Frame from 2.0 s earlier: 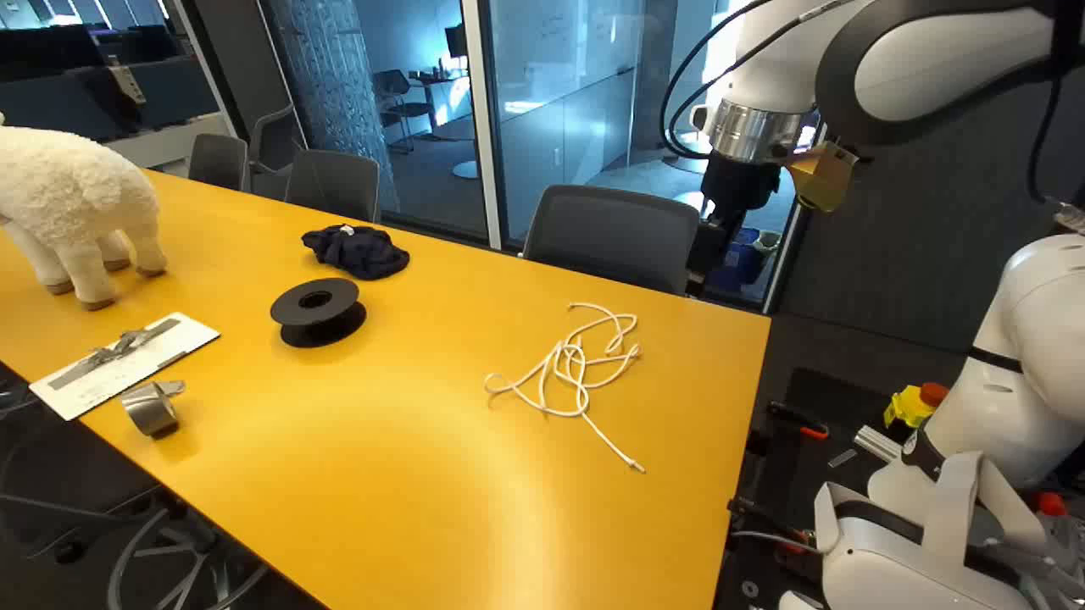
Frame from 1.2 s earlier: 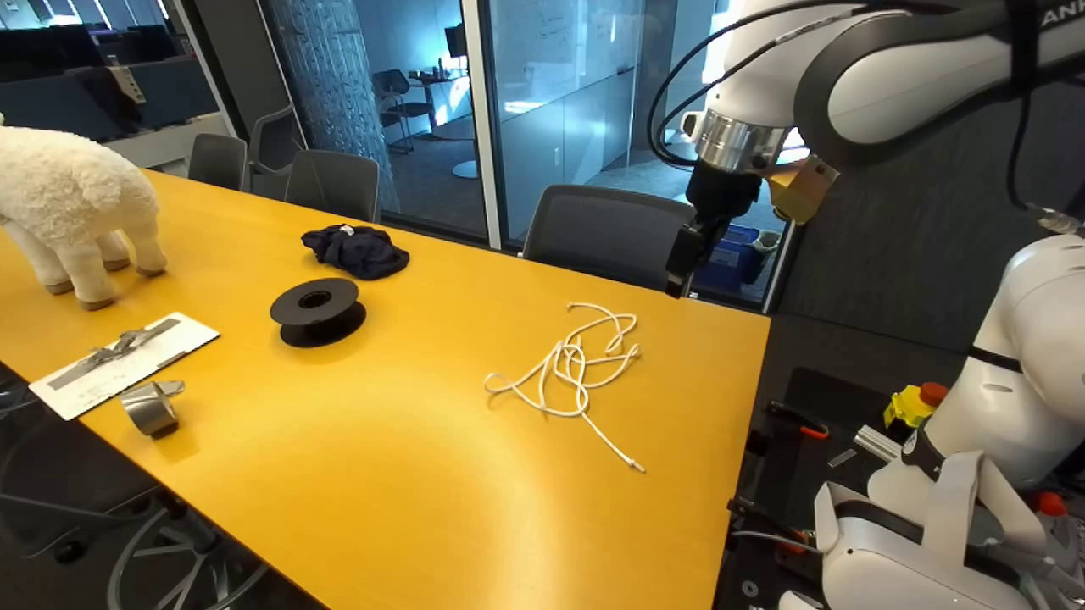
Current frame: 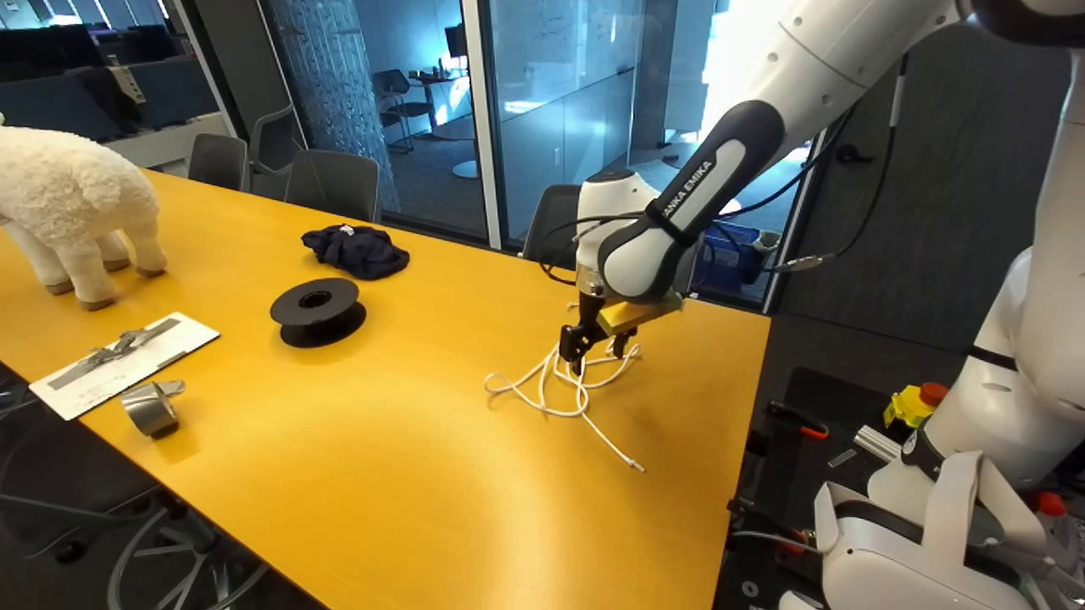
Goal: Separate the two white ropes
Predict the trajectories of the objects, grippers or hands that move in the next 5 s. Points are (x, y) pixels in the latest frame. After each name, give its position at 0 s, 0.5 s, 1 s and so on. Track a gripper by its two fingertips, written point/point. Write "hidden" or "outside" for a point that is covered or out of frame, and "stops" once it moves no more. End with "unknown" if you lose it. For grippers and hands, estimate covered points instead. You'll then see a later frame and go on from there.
gripper: (616, 356)/(578, 372) (610, 386)/(571, 401) (612, 394)/(572, 408) (608, 395)/(578, 405) (595, 399)/(589, 401) (586, 397)/(579, 400) (544, 411)/(537, 413) (537, 423)/(530, 426) (545, 421)/(531, 428) (560, 386)/(524, 404) (562, 350)/(526, 372)

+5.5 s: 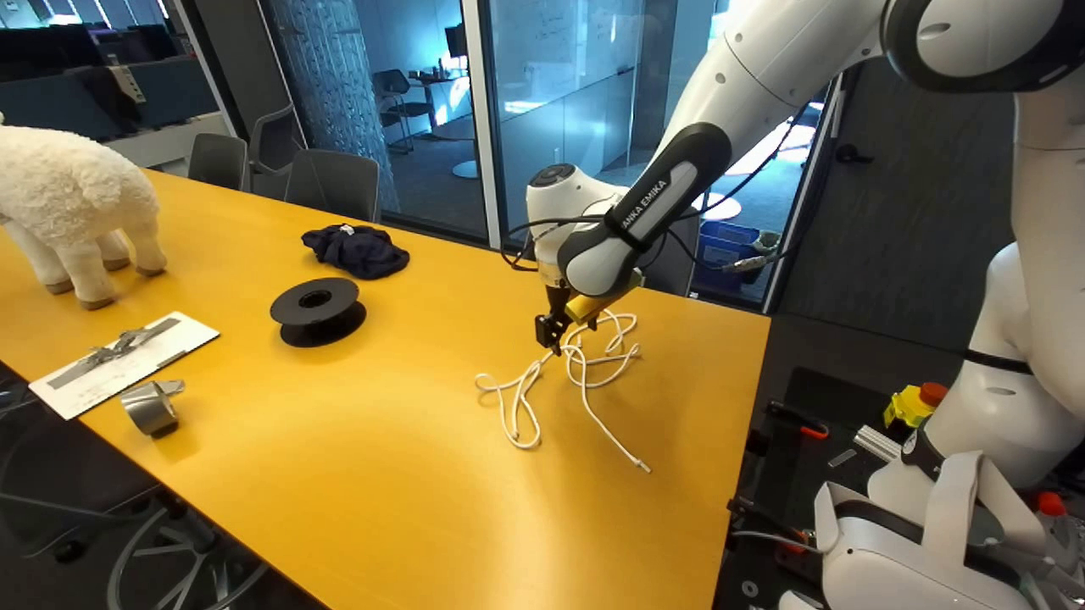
white rope: (602, 346) (602, 346) (602, 346) (602, 346) (602, 346) (602, 346) (603, 346) (606, 346) (611, 345) (620, 344) (631, 344)
gripper: (590, 329)/(558, 353) (629, 328)/(606, 357) (653, 320)/(624, 343) (661, 338)/(625, 353) (659, 343)/(620, 352) (665, 347)/(626, 355) (670, 353)/(630, 361) (666, 356)/(636, 363) (654, 359)/(646, 361) (667, 348)/(660, 349) (701, 333)/(695, 335)

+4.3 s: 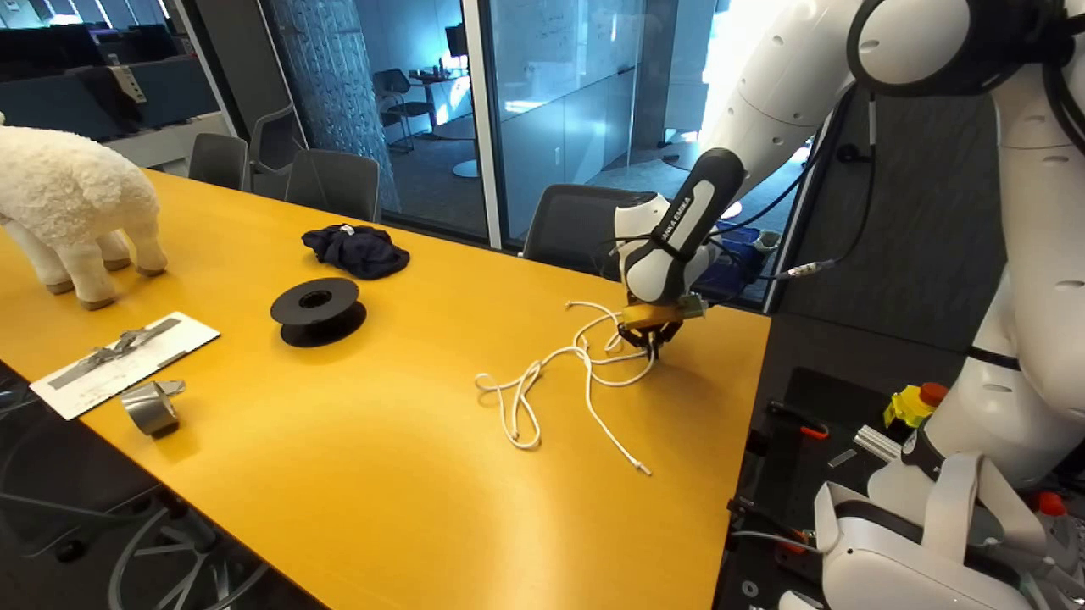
white rope: (612, 344) (630, 344) stops
gripper: (656, 356)/(650, 357) (686, 339)/(680, 340) (709, 335)/(704, 337) (708, 340)/(703, 343) (682, 345)/(665, 357) (653, 339)/(626, 361) (635, 350)/(607, 368) (634, 358)/(604, 375) (631, 362)/(607, 375) (621, 365)/(615, 368) (618, 363)/(615, 364)

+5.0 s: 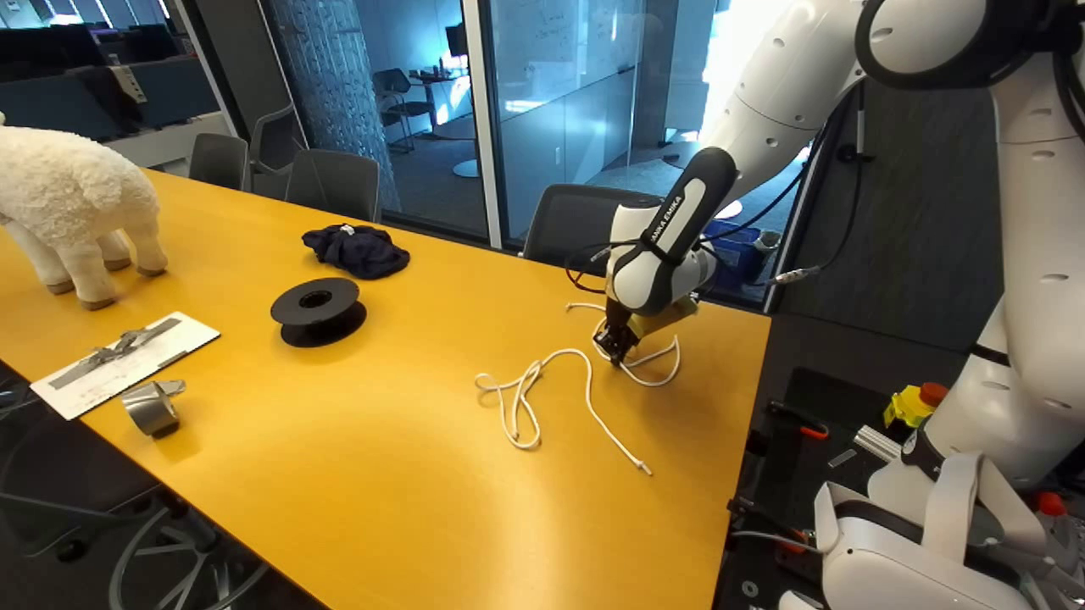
gripper: (618, 363)/(615, 364) (616, 364)/(613, 365) (626, 391)/(624, 393) (628, 397)/(626, 400) (638, 377)/(622, 390) (636, 332)/(605, 352) (630, 300)/(597, 319) (631, 300)/(603, 320) (634, 297)/(613, 317) (629, 309)/(606, 328) (627, 316)/(604, 334)

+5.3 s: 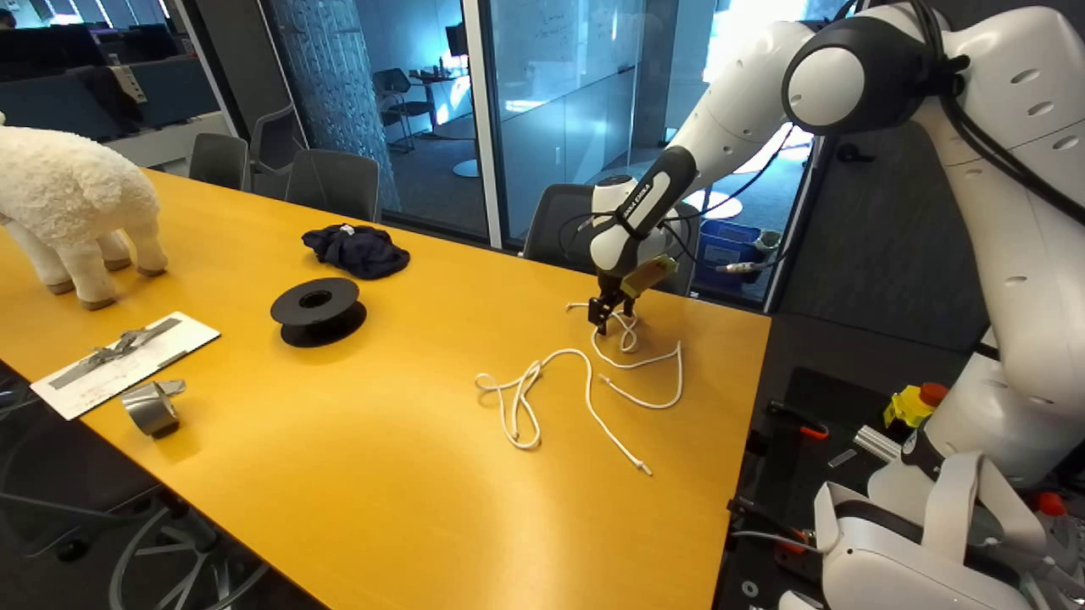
gripper: (627, 316)/(604, 334) (627, 317)/(604, 334) (618, 323)/(608, 330) (613, 326)/(612, 327) (613, 313)/(612, 314) (635, 296)/(634, 296) (663, 304)/(662, 305) (672, 310)/(667, 312) (674, 309)/(651, 316) (637, 316)/(605, 329) (596, 325)/(562, 342)

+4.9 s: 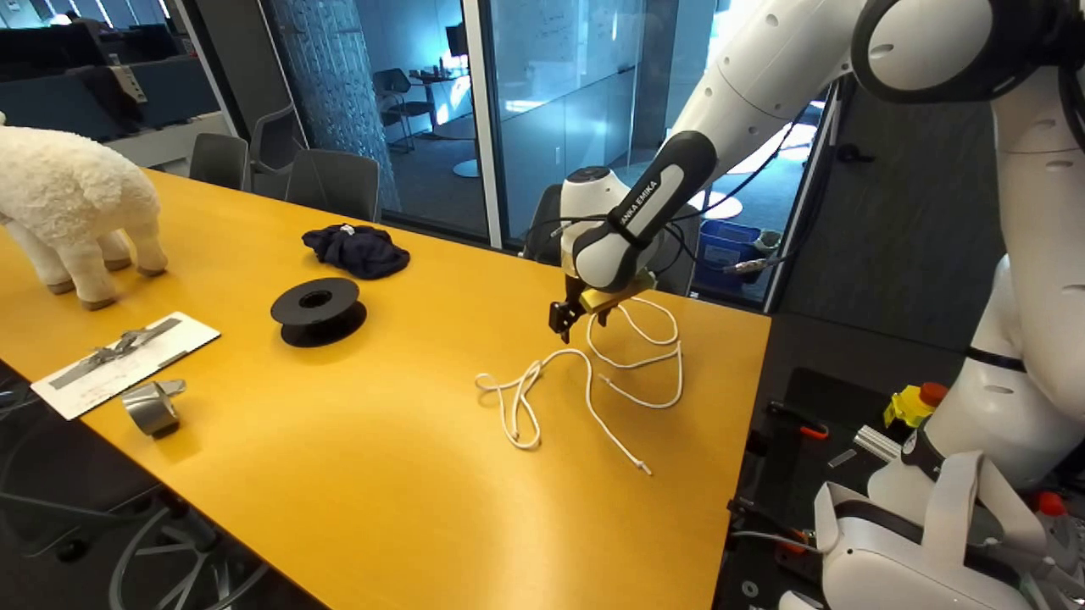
gripper: (600, 324)/(567, 341) (571, 333)/(537, 351) (559, 347)/(521, 362) (554, 366)/(512, 374) (555, 372)/(512, 375) (554, 373)/(512, 374) (548, 376)/(518, 377) (536, 378)/(530, 378) (530, 381)/(528, 381) (516, 393)/(514, 393) (508, 408)/(506, 409)

